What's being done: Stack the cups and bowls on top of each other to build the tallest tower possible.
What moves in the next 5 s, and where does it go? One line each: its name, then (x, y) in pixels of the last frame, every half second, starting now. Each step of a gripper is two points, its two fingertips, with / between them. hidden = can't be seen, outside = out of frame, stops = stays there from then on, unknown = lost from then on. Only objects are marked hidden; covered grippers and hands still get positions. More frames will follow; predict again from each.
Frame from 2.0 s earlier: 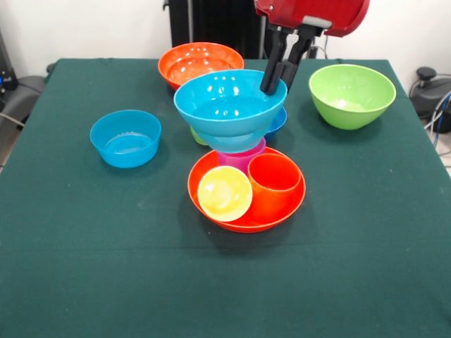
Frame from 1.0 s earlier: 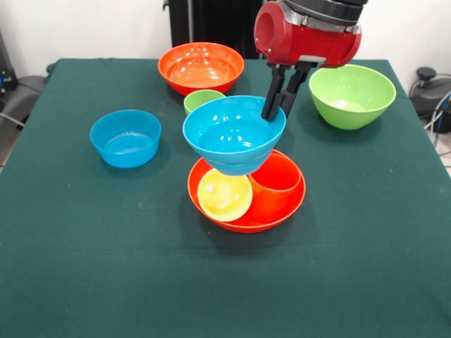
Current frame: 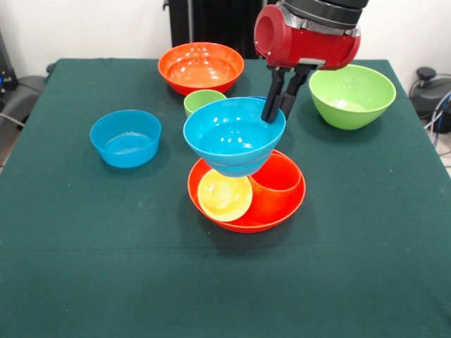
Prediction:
light blue bowl: (235, 136) (235, 137) (238, 141) (241, 145) (242, 146) (242, 147) (242, 147) (242, 147) (243, 148) (244, 149) (246, 153)
gripper: (277, 121)/(277, 121) (277, 121)/(277, 121) (281, 125)/(281, 125) (285, 129)/(285, 129) (286, 130)/(286, 130) (285, 130)/(285, 130) (285, 131)/(285, 131) (285, 131)/(285, 131) (286, 132)/(286, 132) (287, 132)/(287, 132) (288, 138)/(288, 138)

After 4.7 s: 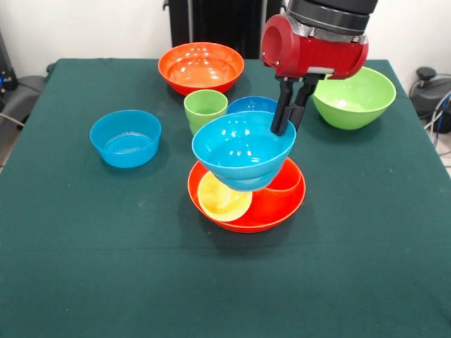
light blue bowl: (244, 150) (247, 155) (241, 153) (234, 149) (235, 147) (234, 146) (231, 145) (234, 146) (237, 151) (239, 156) (240, 159)
gripper: (287, 133)/(287, 133) (289, 140)/(289, 140) (287, 140)/(287, 140) (274, 135)/(274, 135) (275, 133)/(275, 133) (277, 132)/(277, 132) (272, 132)/(272, 132) (273, 132)/(273, 132) (278, 136)/(278, 136) (280, 140)/(280, 140) (281, 145)/(281, 145)

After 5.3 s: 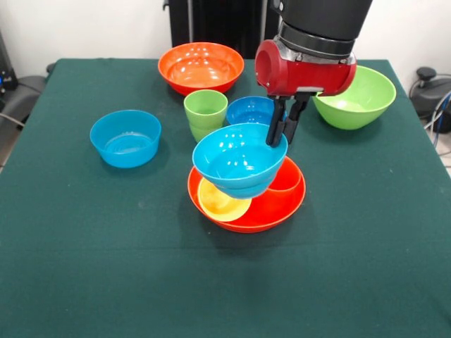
light blue bowl: (240, 160) (242, 160) (242, 160) (239, 160) (240, 158) (240, 155) (236, 152) (231, 241) (235, 311) (241, 332) (241, 332)
gripper: (282, 145)/(282, 145) (285, 145)/(285, 145) (283, 146)/(283, 146) (279, 146)/(279, 146) (280, 144)/(280, 144) (280, 141)/(280, 141) (274, 139)/(274, 139) (288, 138)/(259, 139) (274, 138)/(274, 138) (275, 137)/(275, 137) (281, 142)/(281, 142)

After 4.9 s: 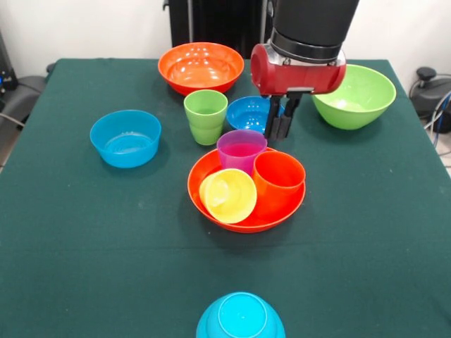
gripper: (278, 138)/(278, 138) (280, 137)/(280, 137) (262, 83)/(262, 83) (231, 53)/(231, 53) (231, 57)/(231, 57) (250, 52)/(250, 52) (261, 54)/(234, 44) (260, 55)/(232, 44) (264, 72)/(237, 63) (272, 85)/(245, 76) (284, 89)/(256, 81)

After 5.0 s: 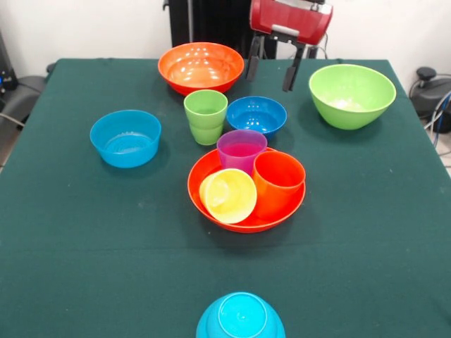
gripper: (284, 89)/(256, 81) (290, 96)/(263, 88) (276, 104)/(250, 96) (280, 102)/(254, 94) (303, 99)/(276, 92) (299, 112)/(273, 104) (286, 122)/(262, 114) (295, 123)/(271, 115) (306, 123)/(282, 115) (296, 123)/(272, 115) (291, 122)/(268, 113)

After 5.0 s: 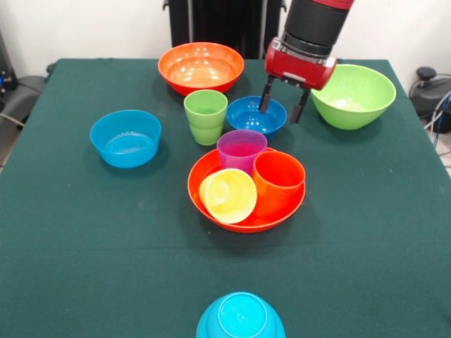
gripper: (291, 122)/(268, 113) (286, 126)/(264, 118) (286, 127)/(264, 119) (286, 128)/(264, 119) (288, 133)/(265, 125) (293, 135)/(270, 128) (293, 135)/(270, 128) (287, 137)/(265, 129) (288, 139)/(266, 131) (288, 138)/(266, 130) (277, 133)/(277, 133)

